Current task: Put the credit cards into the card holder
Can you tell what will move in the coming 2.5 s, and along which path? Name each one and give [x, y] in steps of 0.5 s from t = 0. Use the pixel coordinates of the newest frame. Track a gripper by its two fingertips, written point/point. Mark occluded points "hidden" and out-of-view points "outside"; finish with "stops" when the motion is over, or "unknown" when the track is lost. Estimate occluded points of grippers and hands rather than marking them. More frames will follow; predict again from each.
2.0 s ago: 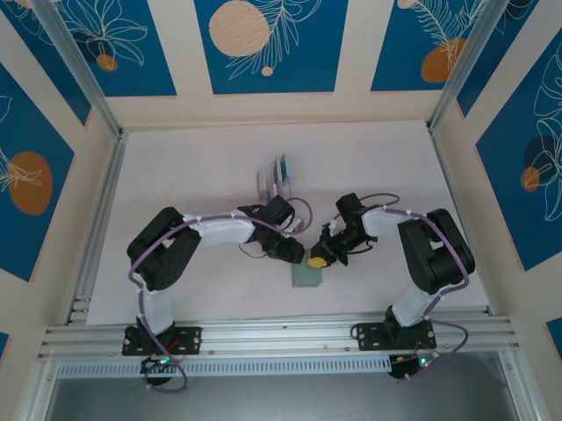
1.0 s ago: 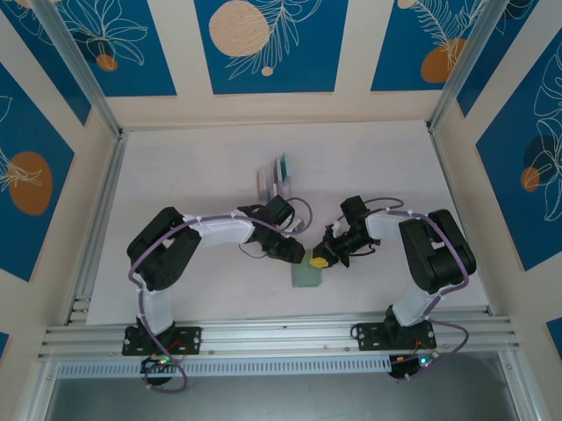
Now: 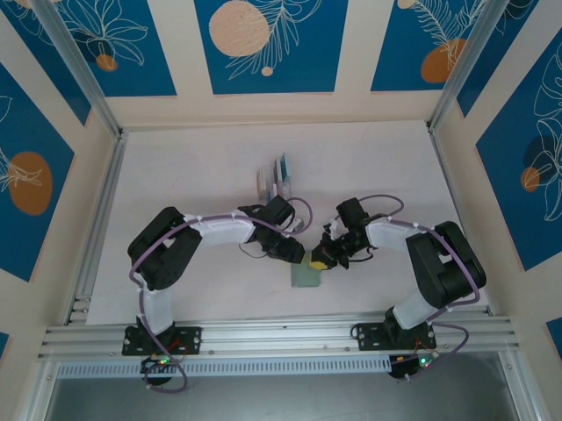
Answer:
robot's left gripper: [291, 259]/[301, 261] [291, 259]/[301, 261] [291, 258]/[300, 260] [250, 223]/[270, 223] [177, 200]/[211, 198] [154, 211]/[187, 208]
robot's right gripper: [310, 265]/[311, 265] [309, 266]/[309, 266] [310, 265]/[312, 266] [300, 232]/[325, 240] [339, 196]/[372, 201] [356, 208]/[388, 209]

